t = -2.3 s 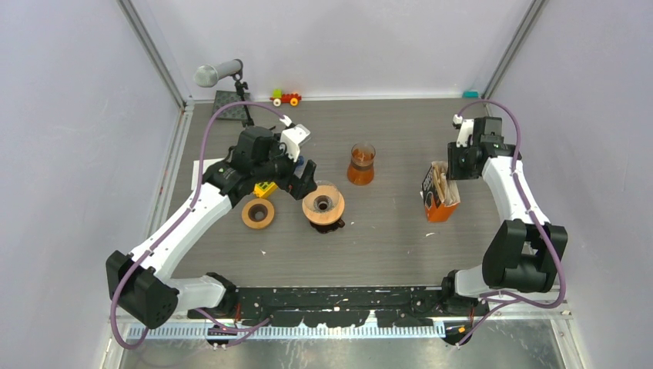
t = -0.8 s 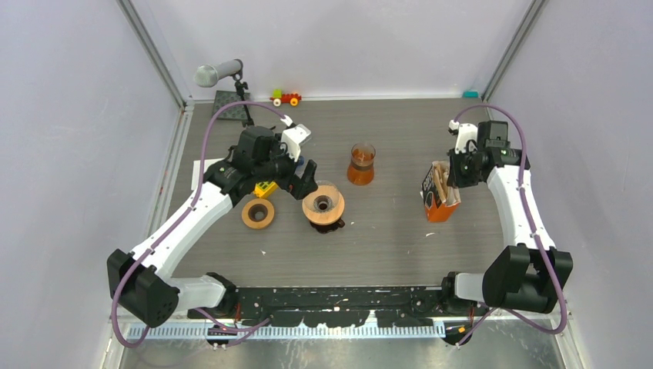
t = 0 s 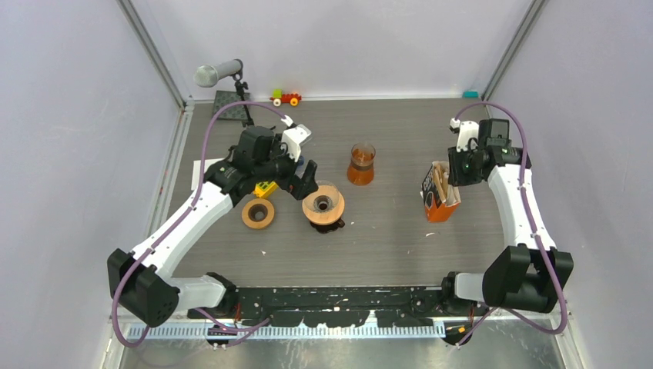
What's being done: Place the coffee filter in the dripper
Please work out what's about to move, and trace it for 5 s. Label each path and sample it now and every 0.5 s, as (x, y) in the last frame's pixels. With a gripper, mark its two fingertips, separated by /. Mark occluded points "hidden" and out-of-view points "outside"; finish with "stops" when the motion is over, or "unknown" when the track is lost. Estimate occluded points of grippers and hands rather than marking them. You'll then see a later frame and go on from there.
white paper coffee filter: (450, 184) (450, 184) (449, 181) (449, 179) (451, 175) (455, 166) (411, 159) (364, 184) (350, 197) stops
robot's left gripper: (296, 167)/(317, 187) (296, 168)/(318, 187) (296, 168)/(318, 187) (296, 168)/(318, 187) (296, 168)/(318, 187) (297, 167)/(318, 186) (307, 153)/(326, 175) (327, 154)/(335, 186) (341, 184)/(341, 199) (342, 199)/(342, 200) (336, 195)/(336, 196)
robot's right gripper: (450, 182)/(456, 181) (451, 180)/(451, 180) (458, 169)/(458, 169) (453, 171)/(466, 169) (454, 172)/(454, 172) (459, 162)/(459, 162) (429, 149)/(429, 149) (366, 182)/(366, 182) (356, 193)/(356, 193) (357, 197)/(360, 183) (373, 182)/(380, 169)

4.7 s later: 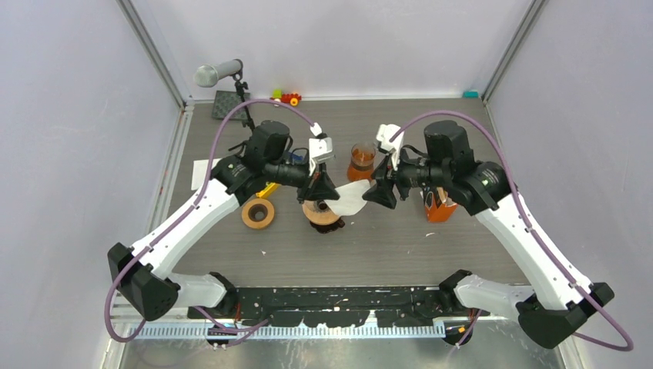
robot's right gripper: (363, 195)/(370, 176) (377, 182)/(381, 174) (372, 193)/(375, 184) (370, 190)/(371, 185) (370, 189)/(371, 185) (372, 188)/(373, 185) (370, 198)/(371, 195) (370, 201)/(371, 198) stops

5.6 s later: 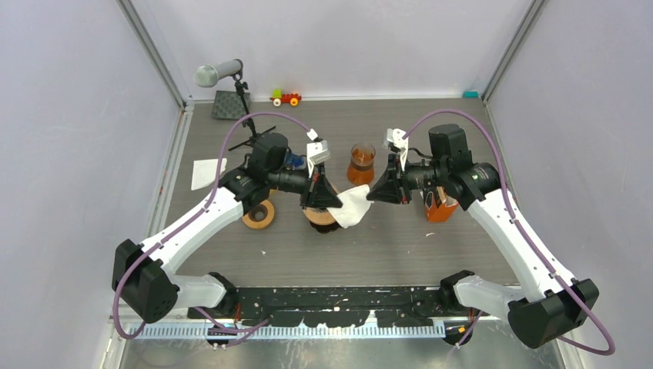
white paper coffee filter: (350, 206) (351, 209) (352, 211) (352, 219) (352, 226) (353, 225) (353, 223) stops
robot's left gripper: (342, 203)/(342, 204) (341, 206)/(341, 207) (341, 208)/(341, 209) (342, 219)/(342, 220) stops
robot's right gripper: (367, 196)/(367, 195) (375, 197)/(375, 196) (376, 203)/(376, 199) (381, 217)/(380, 210) (373, 223)/(372, 216) (369, 216)/(369, 212) (367, 211)/(367, 208) (381, 216)/(382, 204) (377, 215)/(378, 206) stops

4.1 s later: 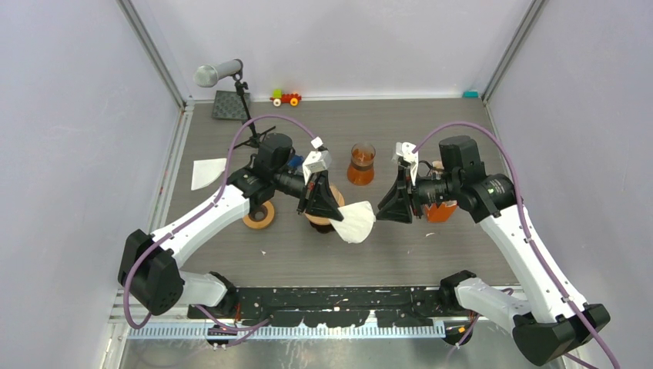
white paper coffee filter: (353, 221) (353, 220) (353, 218) (353, 219) (354, 220) (354, 220) (354, 220) (354, 220) (354, 220) (358, 214) (358, 199)
robot's left gripper: (343, 216)/(343, 217) (343, 216)/(343, 217) (343, 216)/(343, 217) (343, 216)/(343, 217) (343, 216)/(343, 217) (343, 216)/(343, 217) (343, 216)/(343, 217) (344, 216)/(343, 217) (344, 216)/(343, 216) (346, 211)/(346, 212) (348, 195)/(348, 196)
robot's right gripper: (376, 215)/(377, 206) (374, 216)/(375, 208) (372, 211)/(373, 205) (370, 209)/(371, 203) (375, 214)/(378, 202) (379, 212)/(382, 201) (376, 213)/(378, 203) (375, 214)/(377, 205) (372, 215)/(373, 206) (366, 210)/(367, 206) (363, 206)/(364, 205)

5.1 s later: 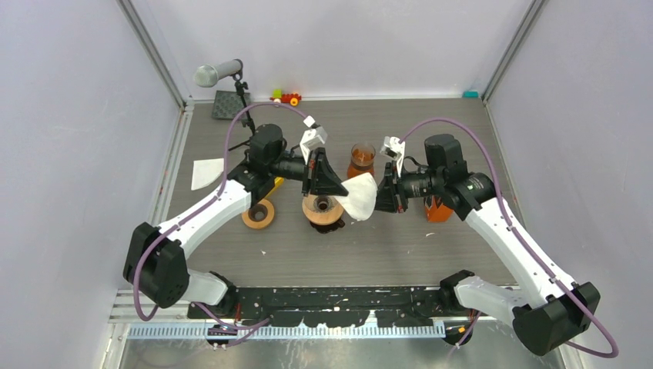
white paper coffee filter: (357, 196) (357, 195) (362, 176) (380, 145) stops
robot's left gripper: (348, 191)/(348, 192) (348, 191)/(348, 192) (348, 175)/(350, 185) (338, 140)/(359, 158) (356, 150)/(376, 170) (358, 143)/(377, 161) (356, 140)/(374, 157) (355, 139)/(374, 155) (356, 135)/(374, 151) (364, 136)/(377, 148) (371, 141)/(377, 146)
robot's right gripper: (364, 206)/(364, 205) (365, 200)/(366, 198) (374, 178)/(374, 178) (382, 154)/(382, 154) (378, 150)/(378, 150) stops

